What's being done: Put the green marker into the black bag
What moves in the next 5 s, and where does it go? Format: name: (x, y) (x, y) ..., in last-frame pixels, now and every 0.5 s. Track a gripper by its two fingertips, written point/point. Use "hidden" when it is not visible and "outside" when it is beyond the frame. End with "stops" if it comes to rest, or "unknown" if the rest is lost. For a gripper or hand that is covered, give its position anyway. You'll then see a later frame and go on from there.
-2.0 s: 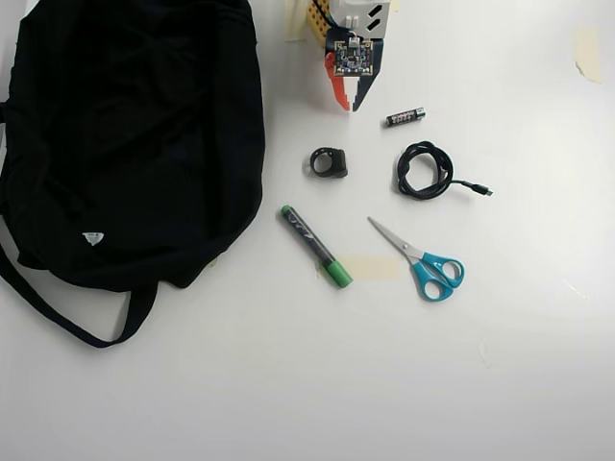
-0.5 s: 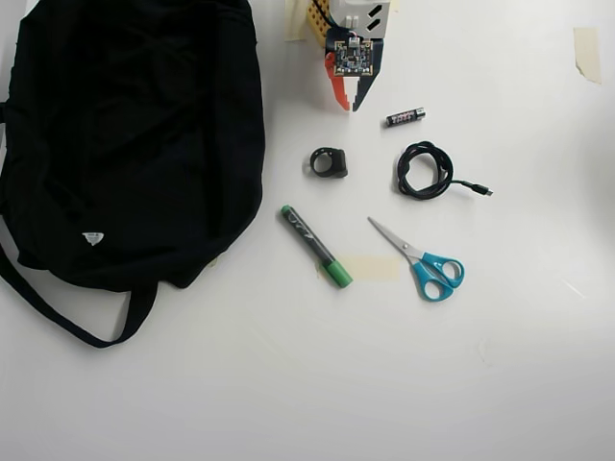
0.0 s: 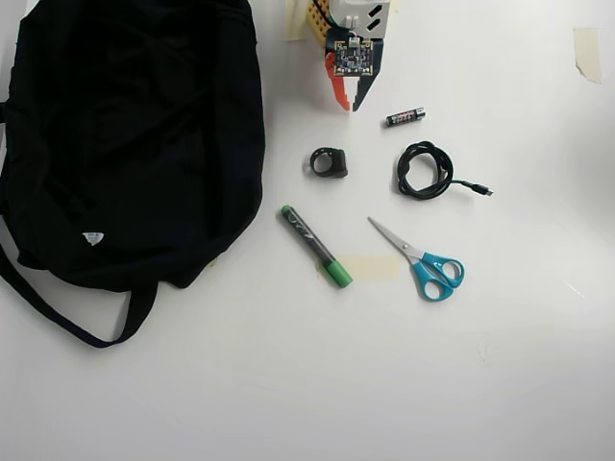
gripper: (354, 110)/(354, 110) (354, 110)/(354, 110) (354, 110)/(354, 110) (354, 110)/(354, 110) (354, 110)/(354, 110) (357, 122)/(357, 122) (363, 120)/(363, 120) (370, 129)/(370, 129) (377, 153)/(377, 153) (394, 196)/(393, 196) (406, 255)/(406, 255)

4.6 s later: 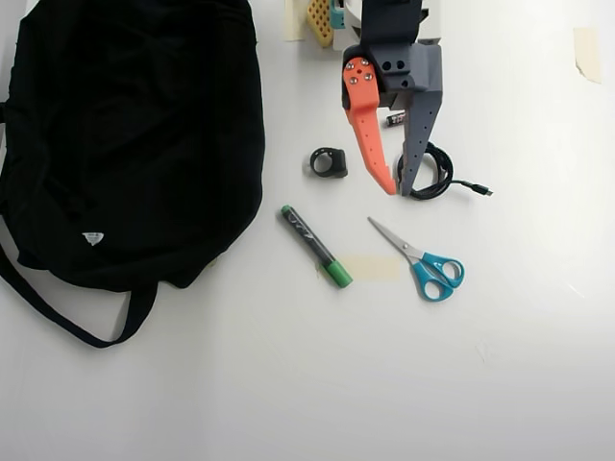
gripper: (397, 204)/(397, 204) (407, 274)/(407, 274) (404, 310)/(404, 310) (359, 278)/(359, 278) (351, 227)/(351, 227) (350, 219)/(350, 219) (351, 219)/(351, 219) (352, 218)/(352, 218) (353, 214)/(331, 227) (357, 215)/(338, 231) (333, 236)/(315, 252)

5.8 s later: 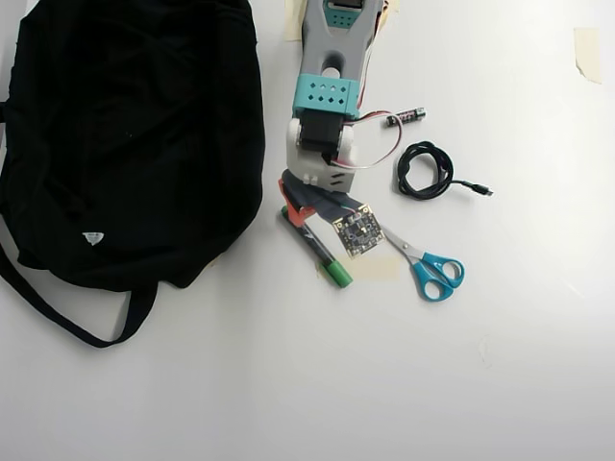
green marker: (316, 246) (316, 246) (316, 246) (316, 246) (316, 246) (326, 239) (326, 237) (322, 232) (312, 219) (271, 173) (228, 148)
gripper: (318, 228)/(310, 236) (316, 236)/(305, 249) (320, 235)/(306, 251) (324, 234)/(309, 252) (326, 232)/(312, 251) (327, 232)/(323, 236) (326, 229)/(322, 234) (325, 225)/(320, 230) (317, 212)/(311, 216) (284, 170)/(277, 171) (248, 151)/(240, 151)

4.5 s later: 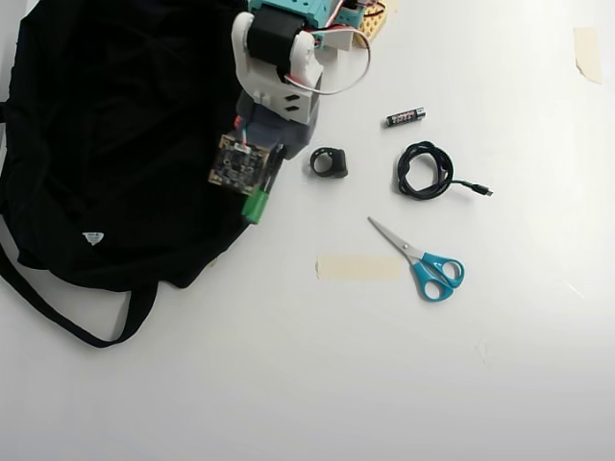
green marker: (271, 173) (228, 148) (183, 112) (137, 76) (132, 97) stops
gripper: (284, 170)/(277, 171) (248, 151)/(240, 151) (207, 124)/(201, 121) (129, 94)/(124, 89) (154, 108)/(136, 94) (386, 168)/(363, 176) (422, 111)/(422, 111) (386, 87)/(386, 87) (364, 111)/(364, 111) (359, 113)/(359, 113) (359, 110)/(359, 111)

